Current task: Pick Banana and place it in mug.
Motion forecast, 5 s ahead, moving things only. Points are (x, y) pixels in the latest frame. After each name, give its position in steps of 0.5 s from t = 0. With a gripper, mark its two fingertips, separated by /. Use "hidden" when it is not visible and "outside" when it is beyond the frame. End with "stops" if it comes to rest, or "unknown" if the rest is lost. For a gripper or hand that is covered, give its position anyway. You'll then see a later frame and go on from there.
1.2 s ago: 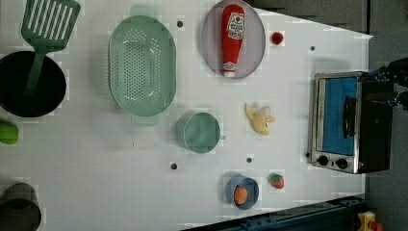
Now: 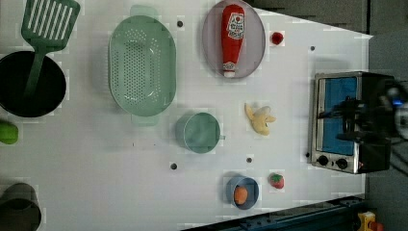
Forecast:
peeled toy banana: (259, 119) (259, 119) (259, 119) (258, 119) (257, 120) (263, 120) (283, 120) (323, 119) (308, 121) (243, 134) (211, 139)
robot gripper: (317, 115)/(335, 137) (288, 116)/(307, 132) (263, 116)/(282, 128) (250, 117)/(267, 124) (245, 118)/(258, 119) (253, 118)/(265, 119) (273, 120)/(287, 120) (313, 118)/(328, 118) (297, 120)/(313, 119) (233, 132)/(246, 131) (204, 135)/(218, 136)

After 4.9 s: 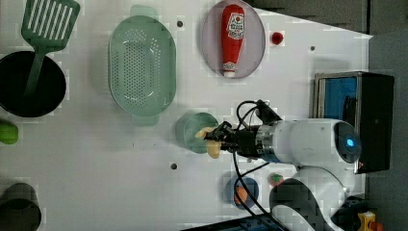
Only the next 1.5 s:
peeled toy banana: (213, 140) (204, 136) (195, 132) (195, 132)
robot gripper: (203, 137)/(216, 136) (207, 128)/(224, 138) (219, 118)/(240, 139) (335, 97)/(352, 125)

